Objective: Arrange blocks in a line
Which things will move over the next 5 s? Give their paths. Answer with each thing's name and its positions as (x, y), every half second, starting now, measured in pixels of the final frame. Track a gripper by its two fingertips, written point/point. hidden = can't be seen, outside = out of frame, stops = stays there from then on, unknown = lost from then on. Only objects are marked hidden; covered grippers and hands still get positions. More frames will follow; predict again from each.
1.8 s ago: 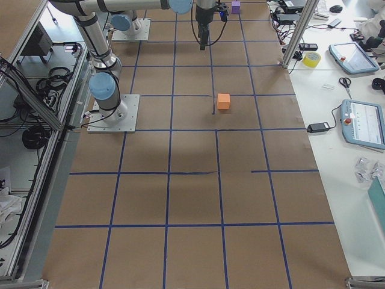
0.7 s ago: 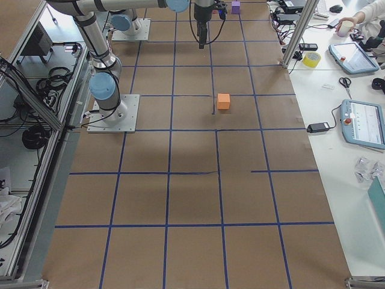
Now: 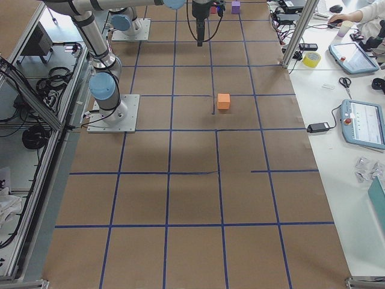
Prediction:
orange block: (224, 101) (224, 101) (224, 101) (224, 101) (224, 101) (224, 101) (224, 101) (223, 101) (224, 100) (224, 99) (227, 86)
robot's right gripper: (199, 35)/(200, 46) (199, 35)/(200, 46) (200, 36)/(200, 48) (202, 43)/(201, 54) (212, 55)/(212, 67) (225, 68)/(226, 80) (228, 82)/(230, 93) (227, 92)/(229, 104) (225, 96)/(226, 108) (225, 98)/(226, 106) (229, 83)/(230, 90)

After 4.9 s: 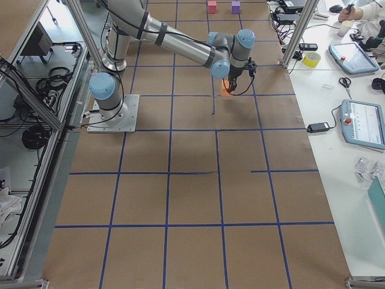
orange block: (227, 88) (227, 72) (227, 57) (226, 56) stops
robot's left gripper: outside outside outside outside outside outside outside outside (216, 9)/(217, 17) (226, 31)/(228, 38) (229, 44)/(230, 52)
robot's right gripper: (229, 85)/(229, 93) (228, 63)/(229, 70) (228, 54)/(229, 60) (224, 55)/(226, 60) (224, 53)/(226, 59) (226, 46)/(228, 56) (236, 44)/(238, 55) (227, 45)/(230, 56) (202, 46)/(204, 57) (197, 46)/(198, 57) (196, 47)/(198, 58)

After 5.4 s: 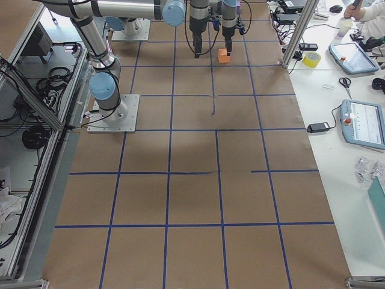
orange block: (224, 55) (224, 55) (224, 54) (225, 53) (226, 44) (226, 24) (226, 4) stops
robot's left gripper: (227, 48)/(229, 56) (224, 50)/(225, 58) (223, 51)/(225, 59) (223, 54)/(224, 59) (226, 44)/(227, 49) (230, 20)/(232, 25) (226, 3)/(226, 7) outside/(224, 3) (227, 1)/(226, 4) (227, 3)/(226, 6) (227, 5)/(226, 8)
robot's right gripper: (195, 47)/(197, 58) (195, 48)/(197, 59) (193, 47)/(195, 58) (195, 47)/(196, 58) (196, 41)/(198, 52) (195, 38)/(196, 49) stops

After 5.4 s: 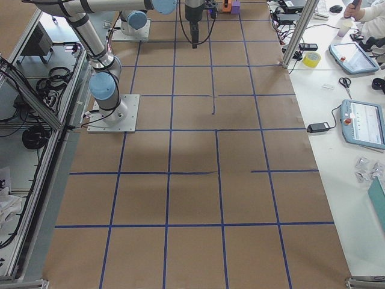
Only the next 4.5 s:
robot's left gripper: (227, 6)/(226, 9) (226, 8)/(225, 11) (224, 9)/(224, 13) (225, 6)/(224, 12) (224, 1)/(224, 6) outside outside outside outside outside

